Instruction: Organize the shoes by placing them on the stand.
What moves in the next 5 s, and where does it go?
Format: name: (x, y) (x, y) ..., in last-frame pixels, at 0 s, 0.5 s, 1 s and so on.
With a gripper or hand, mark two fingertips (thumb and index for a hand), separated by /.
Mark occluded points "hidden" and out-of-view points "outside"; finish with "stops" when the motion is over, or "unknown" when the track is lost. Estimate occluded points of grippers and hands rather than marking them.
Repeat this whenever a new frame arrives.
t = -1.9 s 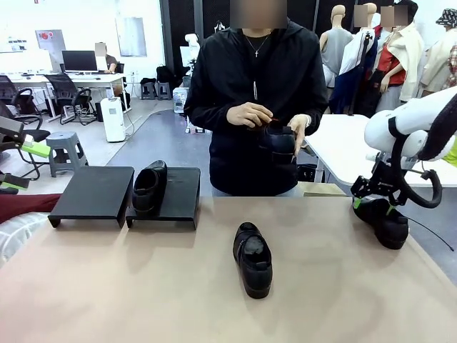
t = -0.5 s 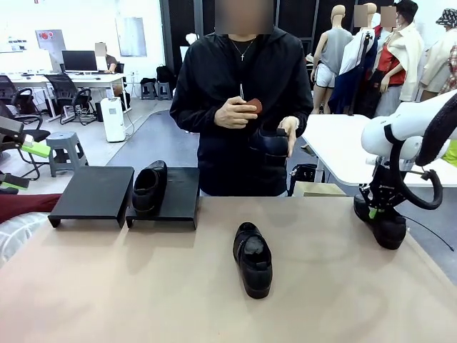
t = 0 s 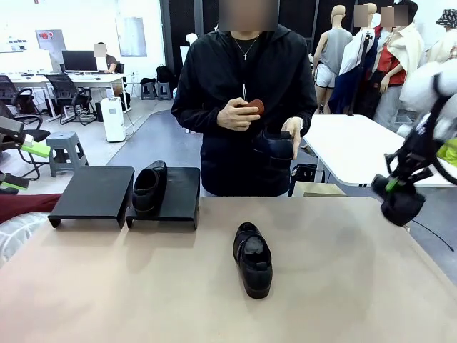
black leather shoe: (398, 200) (441, 206) (439, 211) hidden hidden (432, 204) (329, 253) (231, 290) (193, 283) (185, 287) (181, 296)
black leather shoe: (273, 149) (288, 168) (295, 232) (294, 246) (293, 261) stops
brown shoe brush: (251, 109) (263, 112) (262, 117) (257, 121) (253, 124) (227, 177) hidden hidden hidden hidden hidden
hand on the left: (248, 102)/(258, 109) (259, 106)/(271, 114) (259, 111)/(269, 119) (255, 115)/(264, 123) (250, 119)/(258, 127) (227, 174)/(227, 183) (198, 187)/(194, 197) (193, 188)/(188, 198) (189, 187)/(185, 198) (191, 190)/(187, 200) (195, 193)/(191, 203)
hand on the right: (283, 132)/(295, 159) (298, 150)/(311, 181) (310, 226)/(318, 252) (310, 231)/(320, 255) (311, 237)/(321, 259) (288, 199)/(294, 210) (281, 197)/(286, 206) outside outside outside outside
robot's right gripper: (390, 192)/(389, 191) (442, 192)/(441, 191) (436, 197)/(435, 196) (432, 199)/(430, 198) outside (453, 190)/(452, 189) (338, 223)/(337, 222) (210, 299)/(208, 299) (178, 272)/(176, 271) (180, 283)/(179, 282) (185, 270)/(165, 265)

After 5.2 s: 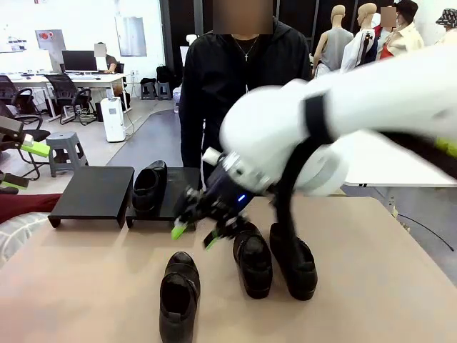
hand on the left: (197, 194)/(193, 204) (208, 199)/(204, 209) (216, 199)/(211, 209) (216, 198)/(211, 207) stops
robot's left gripper: (46, 153)/(27, 182) (46, 153)/(27, 182) (45, 153)/(27, 182) (45, 153)/(27, 181) (45, 153)/(27, 181) (81, 170)/(55, 195) (169, 266)/(126, 273) (169, 259)/(128, 269) (180, 294)/(138, 301) (174, 306)/(136, 312) (167, 307)/(149, 310)
robot's right gripper: (198, 249)/(171, 239) (363, 210)/(334, 189) (443, 190)/(423, 162) stops

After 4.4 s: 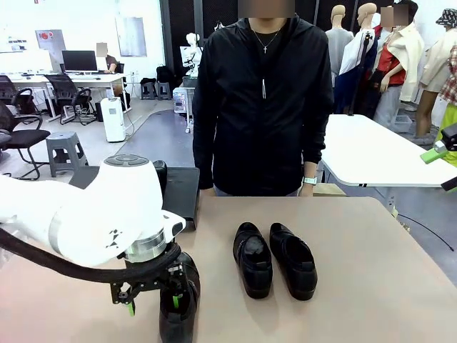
black leather shoe: (179, 300) (179, 299) (179, 297) (177, 277) (176, 201) (174, 224) (177, 192) (178, 165) (176, 167) (180, 179) (179, 186)
robot's left gripper: (175, 306)/(135, 312) (168, 306)/(146, 310) (162, 305)/(161, 305) (162, 283)/(160, 283) (156, 210)/(155, 210) (154, 233)/(153, 233) (152, 192)/(151, 193) (171, 168)/(170, 168) (164, 172)/(163, 172) (168, 185)/(167, 185) (173, 176)/(160, 179)

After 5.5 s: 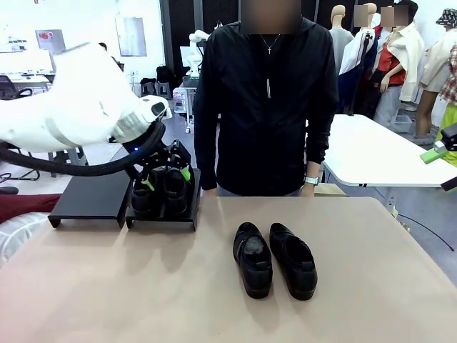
robot's left gripper: (187, 176)/(157, 183) (152, 213)/(119, 225) (51, 158)/(38, 191) (59, 162)/(44, 195) stops
robot's right gripper: (442, 189)/(422, 161) (442, 189)/(422, 161) (442, 189)/(422, 161) (442, 189)/(422, 161) (442, 189)/(422, 161) (442, 189)/(422, 161) (383, 191)/(352, 179) (298, 226)/(261, 238) (292, 237)/(255, 245) (272, 250)/(237, 247) (279, 254)/(246, 251)

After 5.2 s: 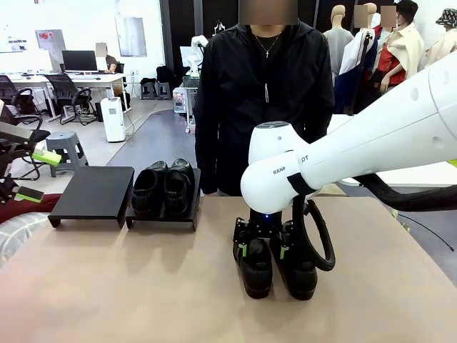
black leather shoe with paper stuffing: (253, 259) (253, 259) (250, 260) (245, 264) (221, 287) (182, 294) (165, 299) stops
robot's right gripper: (281, 256)/(247, 252) (273, 260)/(252, 257) (265, 261)/(260, 261) (261, 261)/(260, 261) (246, 288)/(245, 288) (192, 300)/(191, 300) (178, 303)/(176, 303) (187, 288)/(167, 286) (299, 248)/(270, 247) (409, 215)/(399, 198) (424, 209)/(416, 182)

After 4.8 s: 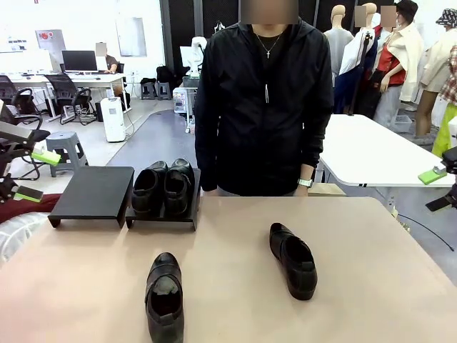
black leather shoe with paper stuffing: (165, 300) (165, 300) (165, 300) (165, 300) (165, 300) (165, 300) (165, 300) (165, 300) (166, 300) (171, 300) (188, 309)
robot's left gripper: (56, 162)/(40, 194) (56, 162)/(40, 194) (56, 162)/(40, 194) (71, 169)/(52, 201) (189, 245)/(147, 270) (206, 252)/(164, 274) (200, 277)/(158, 288) (204, 303)/(164, 310) (206, 304)/(181, 309) (193, 307)/(188, 308) (205, 317)/(204, 317)
robot's right gripper: (427, 208)/(420, 180) (419, 209)/(411, 183) stops

